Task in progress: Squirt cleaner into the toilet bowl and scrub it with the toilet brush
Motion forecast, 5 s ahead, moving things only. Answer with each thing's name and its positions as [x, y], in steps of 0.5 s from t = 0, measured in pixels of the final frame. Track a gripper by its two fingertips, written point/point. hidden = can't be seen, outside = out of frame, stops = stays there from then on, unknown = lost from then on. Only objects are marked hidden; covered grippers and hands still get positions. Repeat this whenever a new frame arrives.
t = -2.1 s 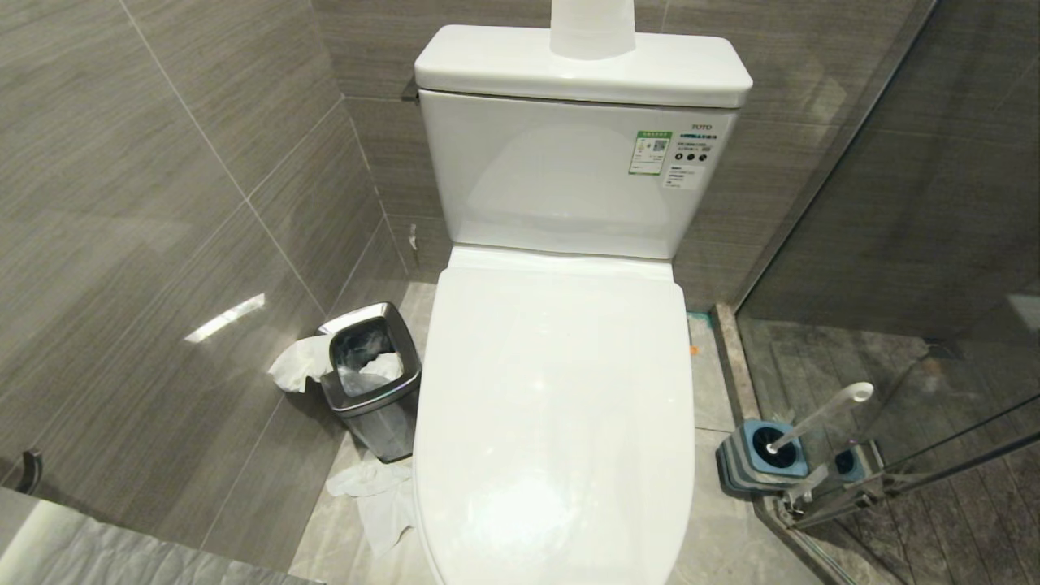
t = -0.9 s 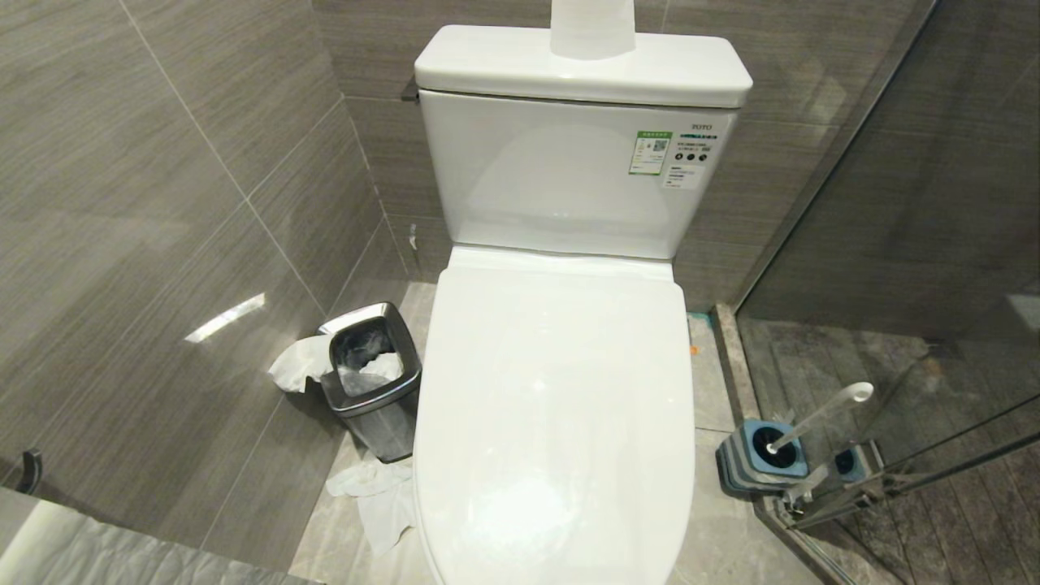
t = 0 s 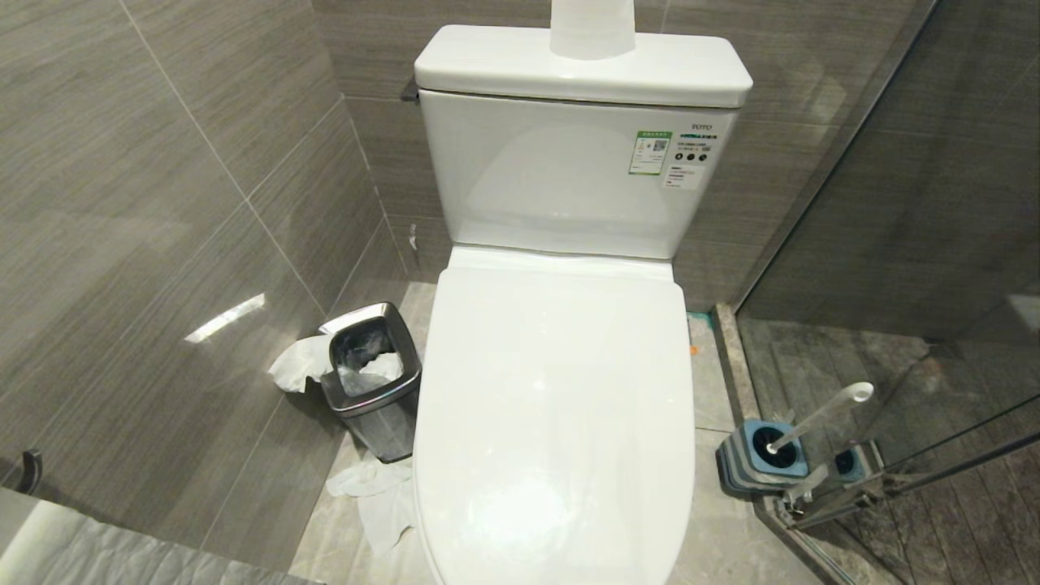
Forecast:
robot's left gripper: outside outside outside outside outside outside outside [3, 120]/[7, 120] [168, 6]/[171, 6] outside [283, 7]/[286, 7]

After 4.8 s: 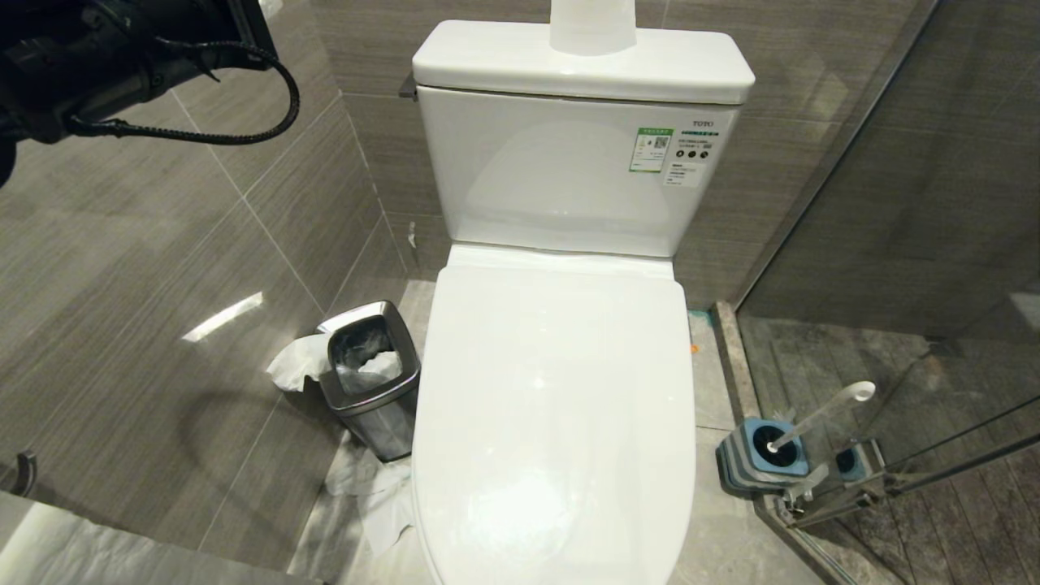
robot's left gripper: outside [310, 31]/[312, 31] [339, 103]/[340, 103] [356, 40]/[356, 37] [348, 55]/[347, 53] [366, 138]/[365, 136] [388, 235]/[388, 235] [403, 282]/[403, 282] [391, 308]/[391, 307] [378, 355]/[377, 354] [367, 414]/[366, 413]

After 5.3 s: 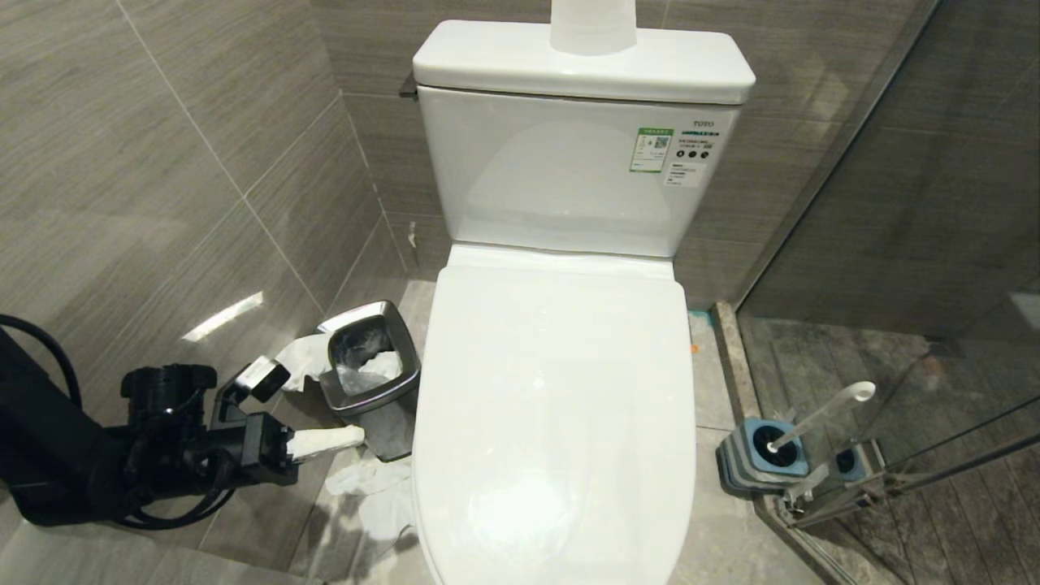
robot's left gripper: [362, 439]/[362, 439] [377, 465]/[376, 464] [383, 472]/[376, 464] [384, 476]/[379, 466] [393, 493]/[391, 484] [403, 501]/[405, 494] [413, 505]/[421, 503] [420, 507]/[431, 509] [414, 501]/[436, 513] [413, 510]/[435, 521] [430, 539]/[441, 551]

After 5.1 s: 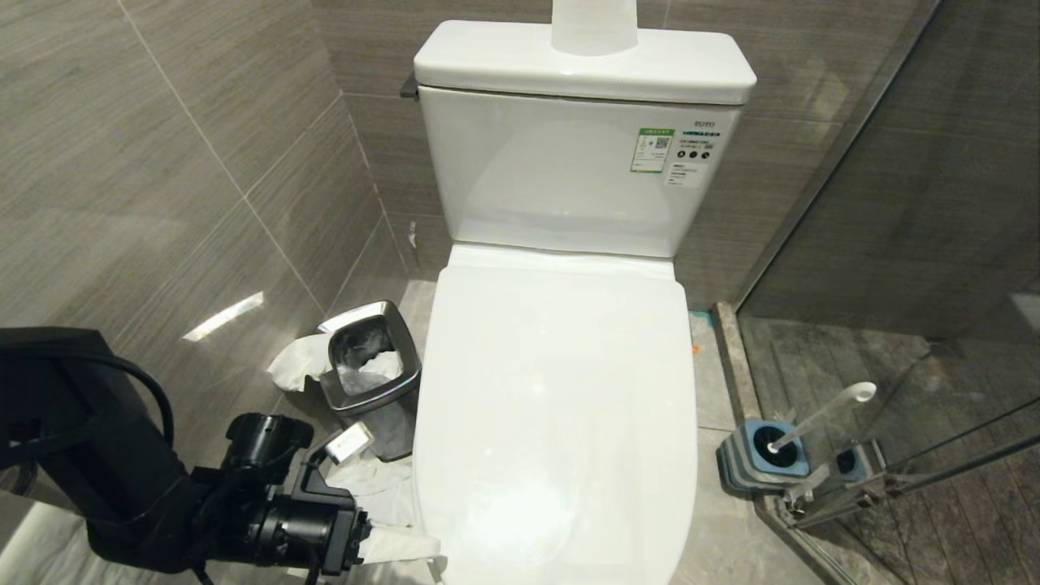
white toilet lid: [556, 435] [559, 435] [559, 435] [563, 432] [568, 406] [573, 379] [577, 347] [579, 279] [581, 222] [584, 164] [584, 130]
white toilet seat: hidden hidden hidden hidden hidden hidden [577, 368] [579, 301] [580, 239] [582, 176] [582, 137]
robot's left gripper: [432, 541]/[442, 553] [448, 546]/[447, 561] [449, 531]/[428, 549] [448, 516]/[419, 540] [444, 483]/[410, 505] [451, 438]/[413, 466] [462, 376]/[428, 392] [471, 306]/[453, 312] [475, 250]/[458, 249] [474, 160]/[474, 148] [447, 78]/[480, 53]

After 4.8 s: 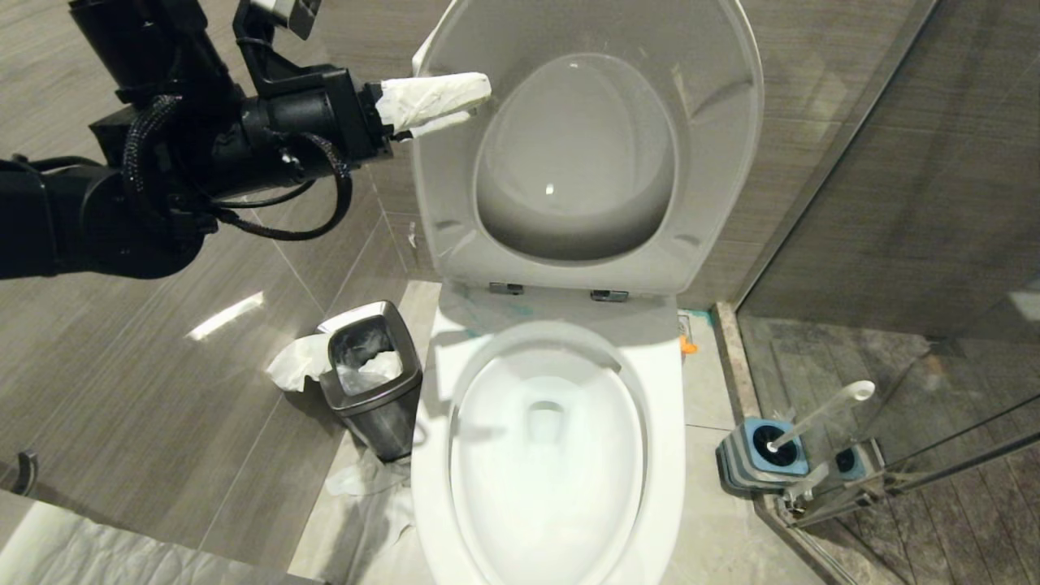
robot's left gripper: [462, 103]/[480, 83] [442, 74]/[484, 49] [451, 89]/[499, 74] [459, 108]/[510, 105] [458, 101]/[511, 95] [434, 40]/[484, 4] outside outside outside outside outside

